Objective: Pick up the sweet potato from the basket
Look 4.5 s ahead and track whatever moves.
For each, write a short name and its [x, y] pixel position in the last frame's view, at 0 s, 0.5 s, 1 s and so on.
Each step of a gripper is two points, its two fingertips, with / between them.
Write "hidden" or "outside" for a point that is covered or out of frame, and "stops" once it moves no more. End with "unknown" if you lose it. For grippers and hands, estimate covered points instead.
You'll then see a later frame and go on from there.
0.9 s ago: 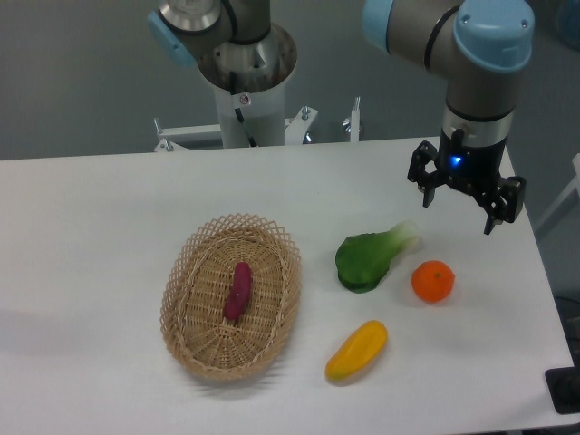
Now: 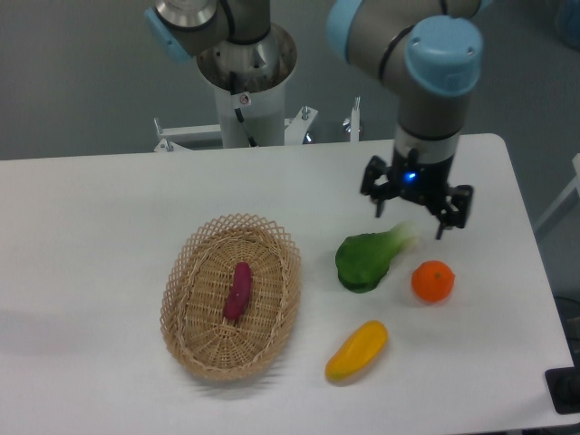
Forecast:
purple sweet potato: [238, 291] [238, 291] [238, 291] [238, 291] [238, 291] [238, 291] [248, 295] [302, 300] [403, 276] [461, 256]
gripper: [439, 232]/[384, 212] [352, 262]/[298, 251] [283, 290]/[234, 278] [255, 298]/[210, 283] [259, 301]/[216, 287] [252, 302]/[225, 293] [246, 303]/[233, 299] [307, 310]/[291, 306] [417, 284]/[400, 278] [484, 260]/[465, 253]

